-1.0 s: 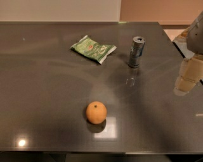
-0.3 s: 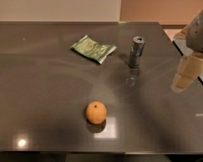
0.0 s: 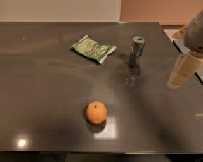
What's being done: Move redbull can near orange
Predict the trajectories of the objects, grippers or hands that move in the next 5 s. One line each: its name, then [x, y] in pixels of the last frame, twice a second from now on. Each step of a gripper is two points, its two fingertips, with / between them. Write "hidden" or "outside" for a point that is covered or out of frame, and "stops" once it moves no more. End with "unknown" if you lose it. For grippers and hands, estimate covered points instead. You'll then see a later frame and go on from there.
slim Red Bull can: [136, 52] [136, 52] [136, 52] [136, 52] [136, 52] [136, 52] [136, 52] [136, 52] [136, 52] [135, 60] [134, 68]
robot gripper: [172, 85]/[173, 36] [162, 76]/[167, 34] [154, 69]/[162, 32] [147, 63]/[156, 32] [141, 59]/[152, 32] [138, 57]/[150, 33] [135, 54]/[144, 36] [133, 50]/[140, 39] [134, 50]/[140, 39] [133, 58]/[139, 46] [133, 66]/[138, 52]

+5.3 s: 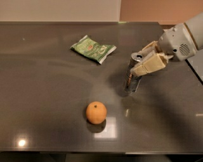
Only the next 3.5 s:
slim Red Bull can: [134, 73] [131, 83] [128, 91] [125, 96] [122, 98] [121, 99] stops
robot gripper: [133, 72]/[137, 56] [129, 83]/[133, 66] [126, 92]/[129, 73] [124, 98]/[127, 78] [121, 101]/[124, 81] [120, 102]/[122, 82] [124, 112]/[122, 75] [129, 122]/[123, 69]

